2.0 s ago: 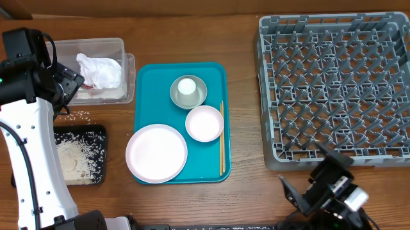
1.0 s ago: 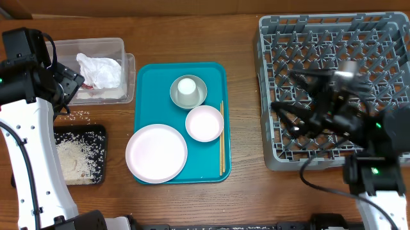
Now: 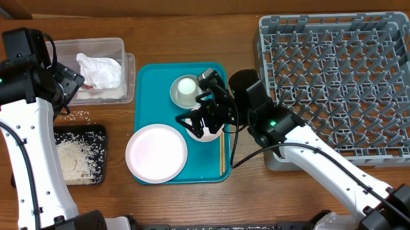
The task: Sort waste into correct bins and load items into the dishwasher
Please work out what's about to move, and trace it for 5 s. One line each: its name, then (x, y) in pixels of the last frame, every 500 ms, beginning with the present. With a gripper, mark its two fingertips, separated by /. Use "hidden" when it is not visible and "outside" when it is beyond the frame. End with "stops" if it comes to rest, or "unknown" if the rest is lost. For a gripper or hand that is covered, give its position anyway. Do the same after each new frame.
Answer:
small pink bowl: (204, 123) (204, 123) (204, 123) (204, 123) (204, 123) (204, 123) (204, 123) (204, 123) (205, 122) (217, 111) (247, 87)
robot's right gripper: (178, 119)/(196, 100) (174, 116)/(197, 103) (168, 115)/(196, 108) (149, 130)/(174, 120) (173, 115)/(191, 111) (181, 120)/(196, 119) (182, 120)/(196, 119) (182, 124)/(193, 123) (189, 126)/(192, 125) (191, 122)/(191, 122) (243, 72)/(243, 72)

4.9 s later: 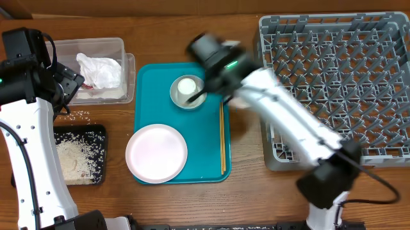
small pink bowl: (238, 91) (302, 62) (318, 60) (313, 68) (319, 75) (321, 84) (323, 86) stops
robot's right gripper: (231, 80)/(231, 80) (296, 47)/(297, 47) (322, 50)/(322, 50) (321, 56)/(321, 56) (331, 62)/(331, 64) (361, 64)/(363, 71) (318, 79)/(322, 82) (336, 90)/(336, 90) (293, 70)/(295, 71) (185, 82)/(213, 79) (173, 92)/(201, 85)

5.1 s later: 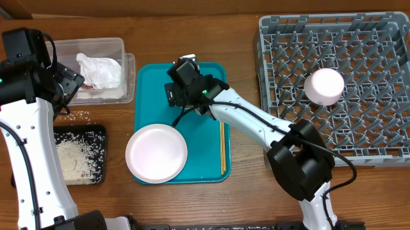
white cup: hidden hidden hidden hidden (325, 59) (372, 78) (363, 92) (368, 97) (365, 106) stops
robot's right gripper: (173, 91)/(202, 84) (178, 90)/(199, 86) (182, 88)/(199, 84) (219, 49)/(239, 49) (339, 40)/(360, 49) (381, 62)/(398, 75) (366, 76)/(382, 89) (372, 82)/(389, 94) (364, 88)/(386, 104) (329, 65)/(350, 80) (200, 86)/(230, 85)

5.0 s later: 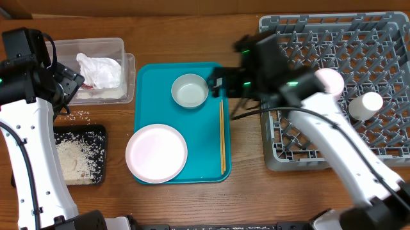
grey bowl: (190, 91) (190, 91) (190, 89) (196, 81) (197, 81) (197, 86) (197, 92) (195, 96) (194, 96) hidden (306, 68)
robot's right gripper: (204, 84)/(235, 84) (164, 109)/(193, 104) (161, 104)/(177, 101) (169, 111)/(186, 102) (167, 103)/(185, 92) (176, 90)/(198, 79) (171, 107)/(185, 99) (173, 110)/(181, 104) (178, 106)/(180, 105) (179, 99)/(179, 99) (266, 52)/(266, 52)

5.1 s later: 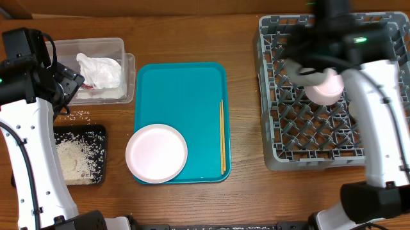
grey bowl: (306, 68) (328, 92) (318, 107) (317, 114) (324, 120) (334, 127) (344, 135) (341, 135) (341, 135) (341, 135) hidden
robot's right gripper: (292, 52)/(292, 52) (327, 75)/(328, 75) (314, 86)/(314, 86) (320, 98)/(320, 98) (330, 97)/(330, 97) (346, 93)/(347, 109) (360, 102)/(368, 120) (343, 121)/(346, 124) (280, 102)/(301, 109) (238, 90)/(268, 90) (238, 91)/(267, 88)

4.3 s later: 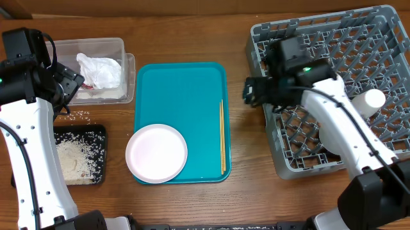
robot's right gripper: (244, 96)/(274, 97) (239, 87)/(269, 86) (243, 91)/(273, 87) (249, 98)/(271, 95) (250, 97)/(272, 93) (257, 94)/(278, 93) (257, 97)/(278, 95) (257, 99)/(277, 97) (261, 99)/(272, 98) (262, 93)/(269, 93) (265, 91)/(269, 91)

